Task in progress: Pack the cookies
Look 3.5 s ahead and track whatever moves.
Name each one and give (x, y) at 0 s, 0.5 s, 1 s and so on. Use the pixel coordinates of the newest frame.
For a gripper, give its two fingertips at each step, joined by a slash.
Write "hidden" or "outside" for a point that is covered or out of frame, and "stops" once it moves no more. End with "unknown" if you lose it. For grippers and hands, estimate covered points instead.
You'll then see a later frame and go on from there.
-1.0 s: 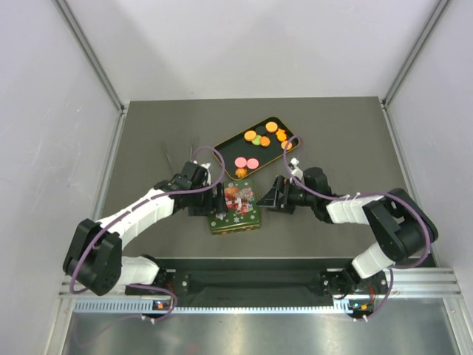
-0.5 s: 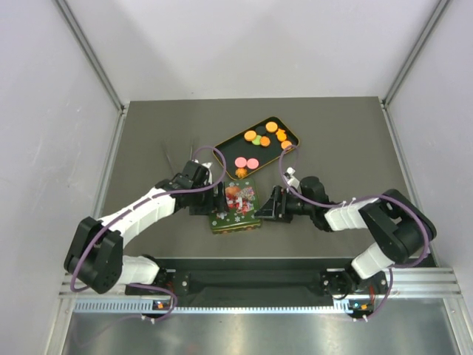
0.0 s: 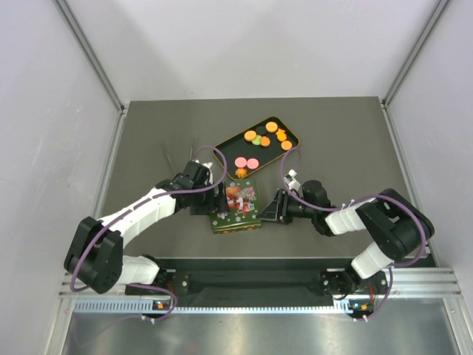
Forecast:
robot's left gripper: (209, 213)/(229, 211) (210, 214)/(231, 212) (210, 213)/(232, 210) (210, 214)/(232, 211) (209, 214)/(231, 211) (212, 213)/(236, 212) (200, 189)/(222, 185) (200, 175)/(223, 173)
robot's right gripper: (257, 216)/(261, 218) (256, 216)/(260, 218) (256, 216)/(260, 218) (254, 216)/(259, 217) (254, 215)/(259, 216) (258, 210)/(272, 211) (269, 181)/(285, 184) (291, 153)/(310, 157)

